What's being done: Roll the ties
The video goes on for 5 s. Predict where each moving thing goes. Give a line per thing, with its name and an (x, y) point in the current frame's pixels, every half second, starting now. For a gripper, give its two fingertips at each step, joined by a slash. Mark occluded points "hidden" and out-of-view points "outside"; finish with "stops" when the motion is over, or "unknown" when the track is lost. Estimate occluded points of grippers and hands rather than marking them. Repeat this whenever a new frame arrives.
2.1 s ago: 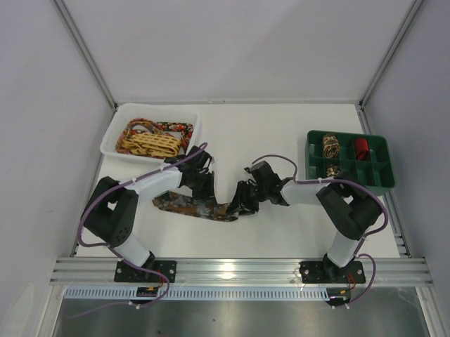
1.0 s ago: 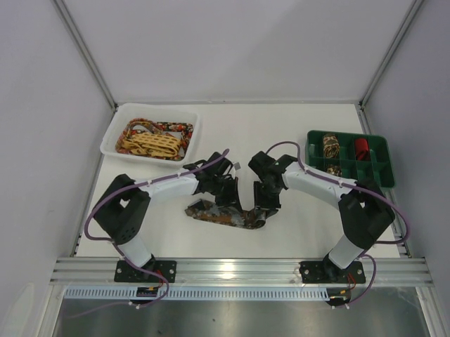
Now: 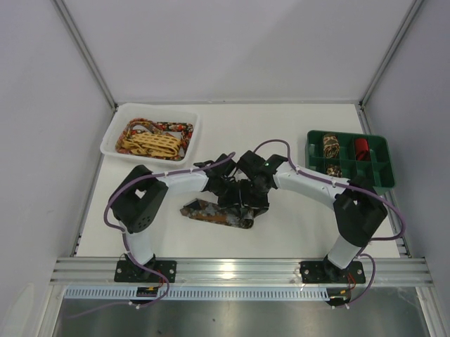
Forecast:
robot's left gripper: (242, 216)/(242, 216) (238, 216)/(238, 216) (229, 210)/(229, 210) (210, 197)/(210, 197) (212, 200)/(212, 200) (223, 208)/(223, 208) (223, 210)/(223, 210) (223, 211)/(223, 211) (230, 209)/(230, 209) (231, 211)/(232, 211) (218, 202)/(218, 202)
robot's right gripper: (242, 215)/(252, 216) (237, 216)/(252, 217) (234, 215)/(253, 216) (226, 212)/(241, 213) (222, 215)/(225, 216) (224, 212)/(228, 214) (236, 208)/(253, 214) (235, 215)/(249, 219) (235, 209)/(239, 210) stops

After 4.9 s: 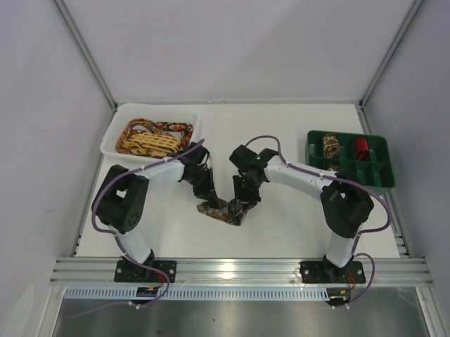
grey and orange patterned tie: (225, 211) (220, 211) (217, 212) (214, 213) (215, 210) (217, 207) (217, 206) (216, 206) (215, 206) stops
robot's left gripper: (218, 201)/(218, 201) (216, 209)/(216, 209) (216, 210)/(216, 210) (204, 208)/(207, 207) (200, 201)/(200, 201) (205, 200)/(205, 200) (219, 198)/(219, 198) (215, 198)/(215, 198) (213, 198)/(213, 198) stops
robot's right gripper: (237, 212)/(241, 212) (229, 209)/(235, 210) (216, 211)/(229, 211) (205, 212)/(217, 213) (202, 209)/(213, 211) (205, 202)/(218, 205) (229, 200)/(247, 205) (227, 206)/(242, 212) (218, 204)/(232, 211) (213, 202)/(226, 211) (212, 202)/(220, 208)

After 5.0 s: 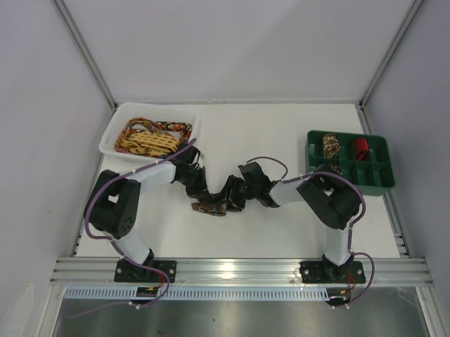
grey and orange patterned tie: (212, 205) (234, 183) (303, 145) (313, 160) (317, 166) (318, 168) (315, 170) (312, 172) stops
green compartment tray: (349, 161) (349, 161) (349, 161) (349, 161) (349, 162) (349, 162) (347, 163) (344, 163) (343, 165) stops
robot's left gripper: (211, 200)/(211, 200) (210, 191)/(210, 191) (212, 189)/(213, 189) (213, 191)/(214, 191) stops
robot's right gripper: (213, 203)/(220, 208) (237, 181)/(240, 182) (307, 147)/(311, 148) (317, 163)/(320, 164) (321, 166)/(325, 167) (320, 168)/(324, 169) (315, 171)/(320, 171) (309, 177)/(313, 177) (308, 177)/(314, 178) (302, 173)/(316, 176) (303, 171)/(321, 174)

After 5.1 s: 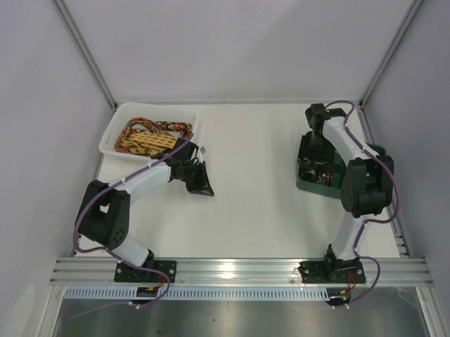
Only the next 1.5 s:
robot's right gripper: (304, 170)/(322, 174) (306, 171)/(315, 173) (302, 178)/(312, 180) (295, 164)/(319, 169)

